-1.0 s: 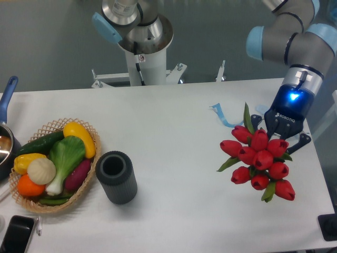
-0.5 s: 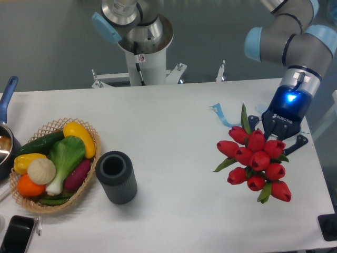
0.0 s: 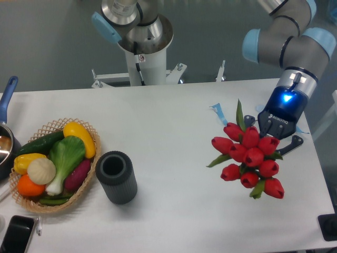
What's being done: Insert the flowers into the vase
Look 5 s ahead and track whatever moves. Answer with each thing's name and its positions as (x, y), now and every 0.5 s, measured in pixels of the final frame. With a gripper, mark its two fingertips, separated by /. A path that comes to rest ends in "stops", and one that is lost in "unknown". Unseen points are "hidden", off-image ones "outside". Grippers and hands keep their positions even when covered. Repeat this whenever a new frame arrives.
red tulip bouquet: (250, 155) (215, 136) (179, 119) (135, 108) (92, 96) (85, 102) (78, 109) (81, 119) (93, 133) (98, 142) (100, 150)
gripper: (262, 168)/(251, 163) (231, 161)/(221, 155) (186, 151)/(177, 144) (138, 136)/(130, 128) (106, 128)/(99, 119) (94, 133)/(89, 124) (87, 135)/(82, 126) (91, 147)/(87, 138) (104, 156)/(99, 146) (107, 161)/(101, 151) (116, 169)/(109, 157)

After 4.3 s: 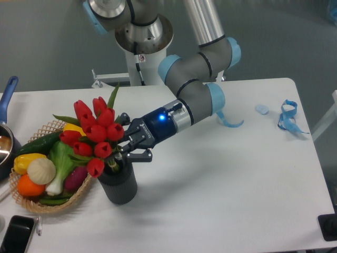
red tulip bouquet: (97, 140) (99, 147) (101, 154) (102, 160) (99, 157) (99, 156) (111, 160) (123, 165) stops
dark grey ribbed vase: (117, 178) (117, 178) (117, 178) (117, 178) (117, 178) (119, 179) (130, 183) (140, 187) stops
gripper: (107, 161)/(101, 151) (114, 167)/(108, 157) (119, 173)/(109, 157) (133, 178)/(114, 150) (174, 169)/(151, 146) (261, 151)/(229, 137) (285, 130)/(253, 120) (265, 124)/(238, 108) (247, 153)/(223, 132) (231, 155)/(210, 133) (233, 158)/(210, 136)

